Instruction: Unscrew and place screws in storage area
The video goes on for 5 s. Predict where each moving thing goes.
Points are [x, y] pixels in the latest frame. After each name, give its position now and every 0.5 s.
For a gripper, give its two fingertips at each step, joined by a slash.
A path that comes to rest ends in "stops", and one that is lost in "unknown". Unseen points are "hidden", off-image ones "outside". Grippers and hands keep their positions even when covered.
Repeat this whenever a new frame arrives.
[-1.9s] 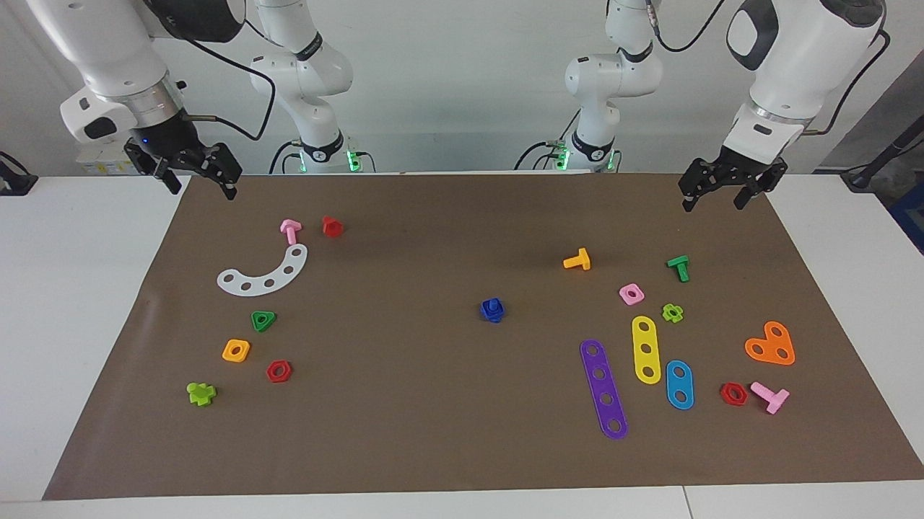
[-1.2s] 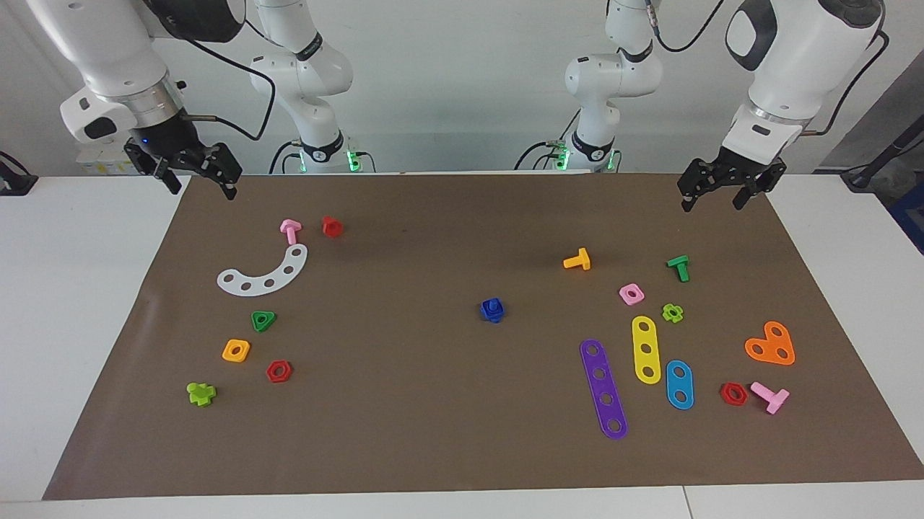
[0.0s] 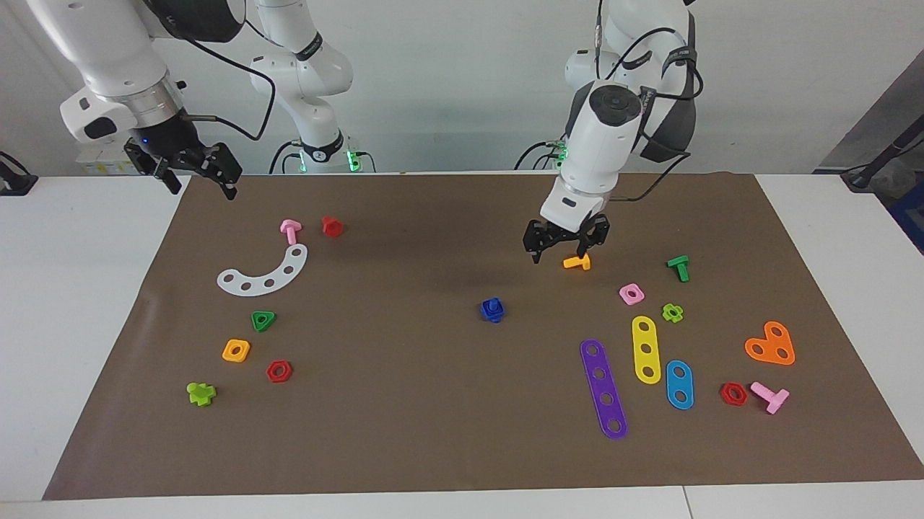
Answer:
blue square nut: [492, 307] [492, 307] [492, 307] [492, 307] [492, 307] [492, 307] [494, 307] [494, 307] [494, 305] [505, 305] [541, 313]
robot's left gripper: [538, 259]/[579, 254] [491, 282]/[527, 276] [476, 300]/[510, 294] [477, 307]/[508, 302] [478, 310]/[507, 305] [479, 310]/[505, 305] [481, 310]/[503, 306] [483, 310]/[502, 307] [483, 308]/[502, 305] [488, 303]/[507, 299] [533, 317]/[553, 313]

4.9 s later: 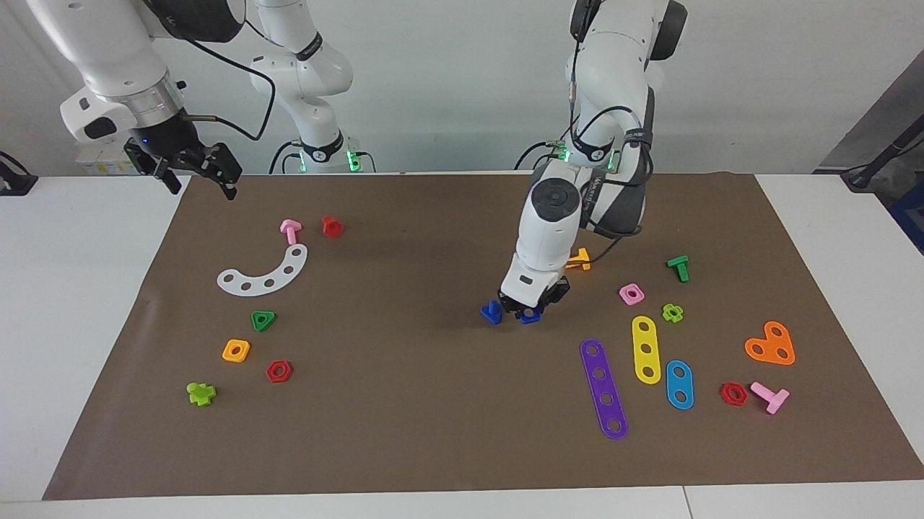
blue square nut: [530, 314] [577, 310] [597, 308] stops
blue triangle-head screw: [491, 311] [491, 311] [491, 311] [491, 311] [491, 311] [491, 311] [491, 311] [491, 311] [491, 311] [479, 307] [388, 308]
robot's left gripper: [518, 314]/[538, 310] [586, 311]/[606, 310] [589, 308]/[608, 308] [586, 301]/[625, 301] [661, 265]/[704, 266] [691, 213]/[736, 211] [690, 193]/[737, 190] [689, 195]/[736, 191] [692, 200]/[739, 198] stops
robot's right gripper: [178, 190]/[230, 195] [178, 190]/[230, 195] [197, 195]/[250, 198] [301, 251]/[350, 250] [435, 302]/[478, 304] [478, 315]/[515, 316] [482, 309]/[511, 310] [485, 310]/[500, 311] [487, 310]/[498, 310] [486, 306]/[494, 306] [371, 298]/[381, 299]

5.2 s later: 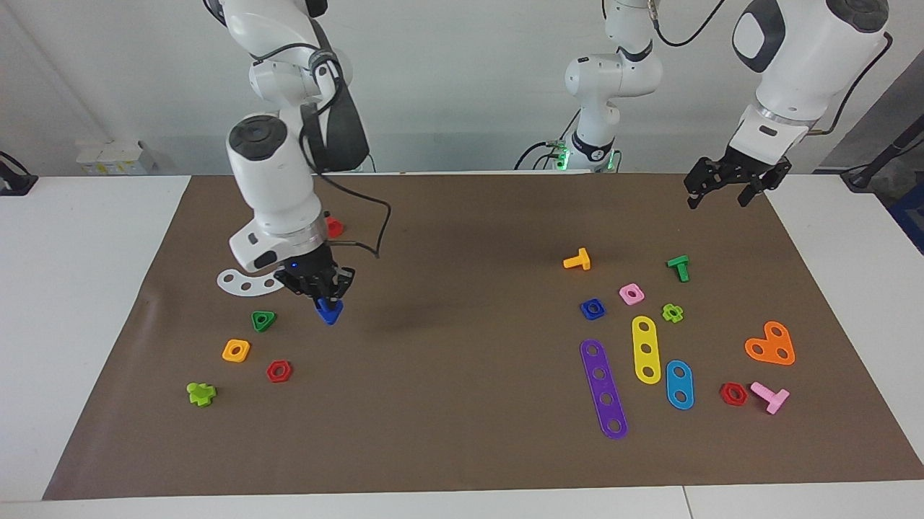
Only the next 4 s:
blue triangle-head screw: [329, 311] [290, 323] stops
robot's right gripper: [320, 306]/[330, 307] [283, 320]/[291, 321] [279, 320]/[288, 320] [283, 320]/[292, 320] [251, 305]/[292, 305] [202, 230]/[252, 231] [193, 200]/[245, 203] stops

